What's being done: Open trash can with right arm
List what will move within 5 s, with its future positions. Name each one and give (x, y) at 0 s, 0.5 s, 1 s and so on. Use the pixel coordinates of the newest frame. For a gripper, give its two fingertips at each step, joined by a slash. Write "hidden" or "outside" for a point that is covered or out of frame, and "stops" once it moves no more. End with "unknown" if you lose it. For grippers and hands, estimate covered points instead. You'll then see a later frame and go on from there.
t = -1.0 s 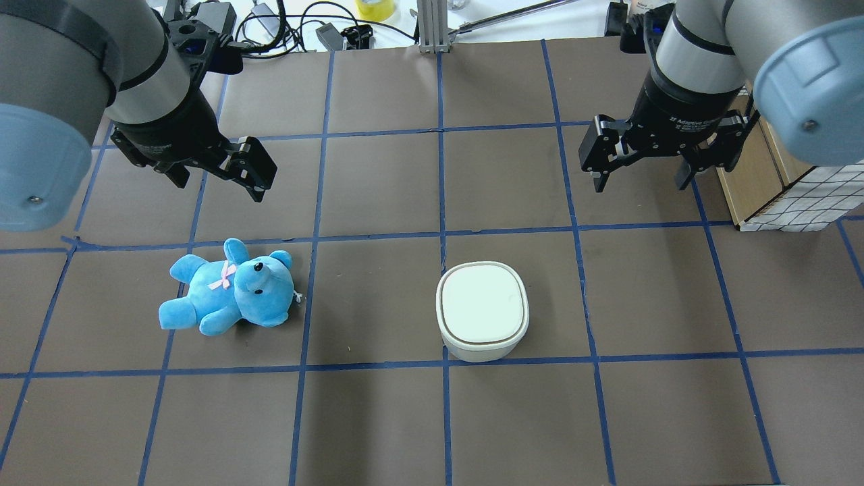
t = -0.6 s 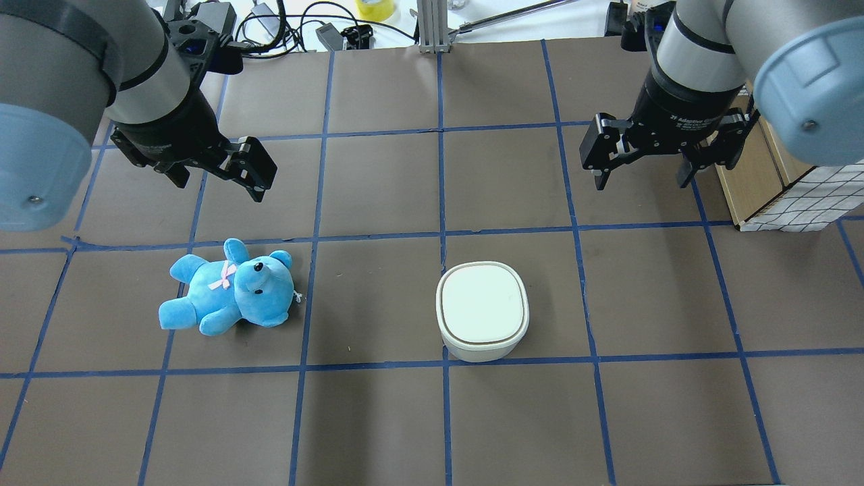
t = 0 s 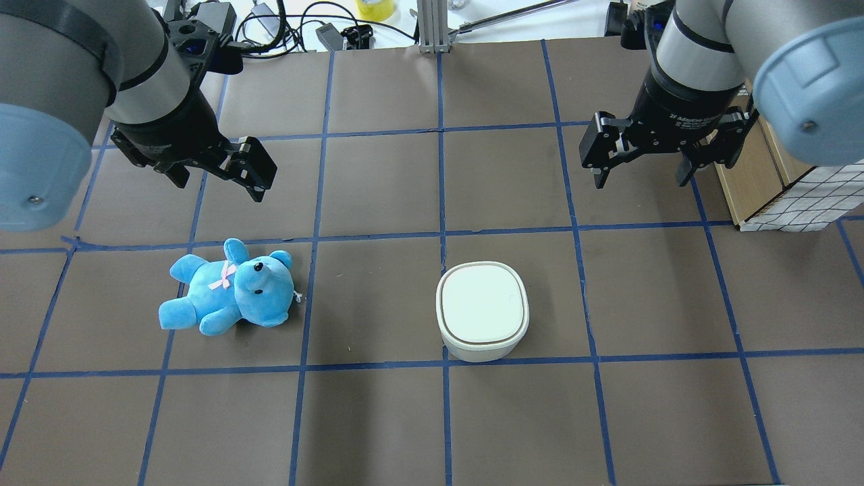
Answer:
robot's right gripper: (602, 183)/(677, 181) (602, 185)/(678, 183) (602, 186)/(678, 184) (602, 186)/(678, 185) (603, 187)/(679, 186) (602, 190)/(678, 189) (602, 191)/(677, 190) (598, 195)/(665, 196) (597, 220)/(610, 221) (561, 262)/(562, 262) (529, 290)/(529, 290)

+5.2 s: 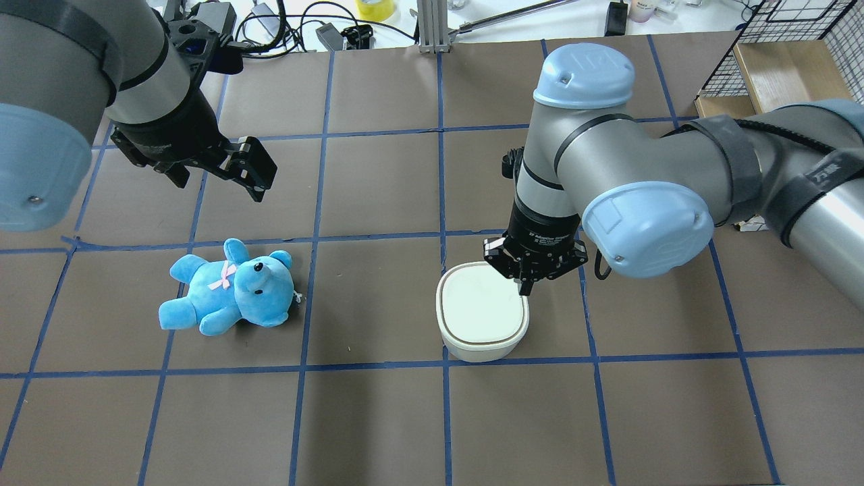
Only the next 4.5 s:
robot's right gripper: (525, 291)/(525, 291) (521, 295)/(522, 295) (521, 301)/(521, 301) (518, 299)/(519, 299) (511, 284)/(512, 284) (511, 227)/(545, 229) (558, 182)/(626, 179) (602, 165)/(674, 163) stops

